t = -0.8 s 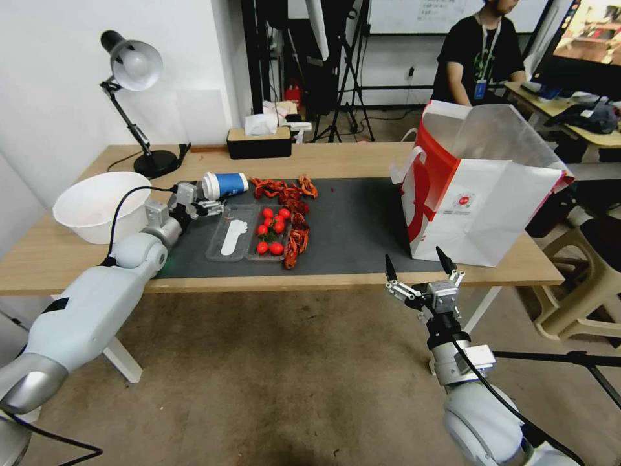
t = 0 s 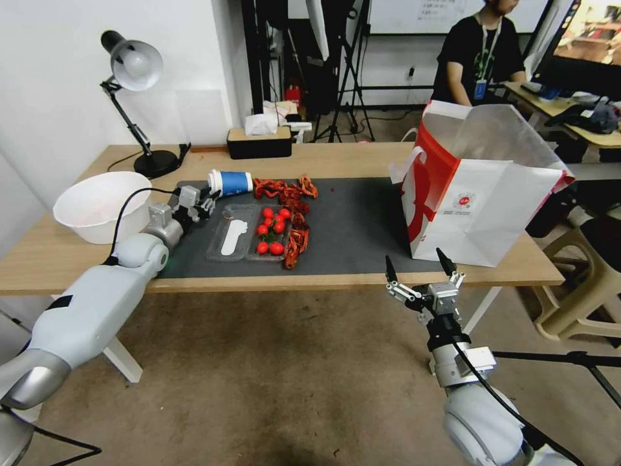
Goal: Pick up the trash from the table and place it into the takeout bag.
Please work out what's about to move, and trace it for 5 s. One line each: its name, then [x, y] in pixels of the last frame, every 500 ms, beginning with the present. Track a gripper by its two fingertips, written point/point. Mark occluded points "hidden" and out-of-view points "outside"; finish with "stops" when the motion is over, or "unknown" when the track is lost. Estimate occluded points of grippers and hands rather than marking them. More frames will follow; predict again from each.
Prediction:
blue and white paper cup: [230, 183] [228, 181] [273, 116] [405, 87] [481, 106] hidden hidden hidden hidden hidden hidden
robot's left gripper: [213, 188]/[219, 190] [211, 183]/[216, 185] [258, 119]/[263, 122] [390, 91]/[396, 95] [456, 112]/[461, 116] [461, 118]/[469, 126] [449, 110]/[475, 134] [355, 63]/[393, 82] [222, 113]/[261, 129] [176, 172]/[219, 183] [134, 214]/[181, 219]

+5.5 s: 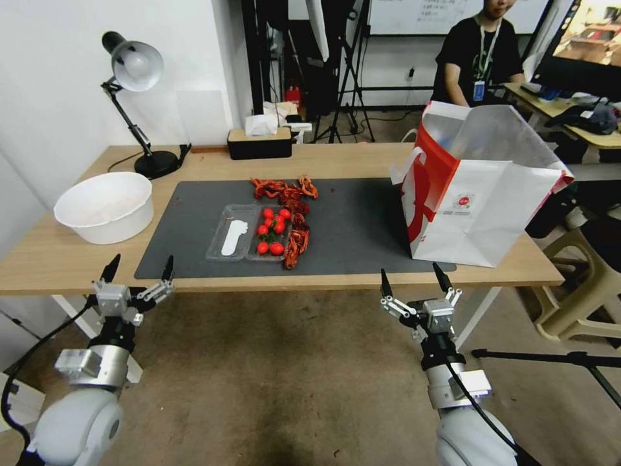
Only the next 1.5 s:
robot's left gripper: [122, 247]/[172, 249] [121, 265]/[172, 266] [124, 274]/[175, 275] [127, 276]/[176, 276]
robot's right gripper: [434, 258]/[384, 264] [436, 273]/[386, 278] [436, 280]/[386, 283] [436, 280]/[386, 283]

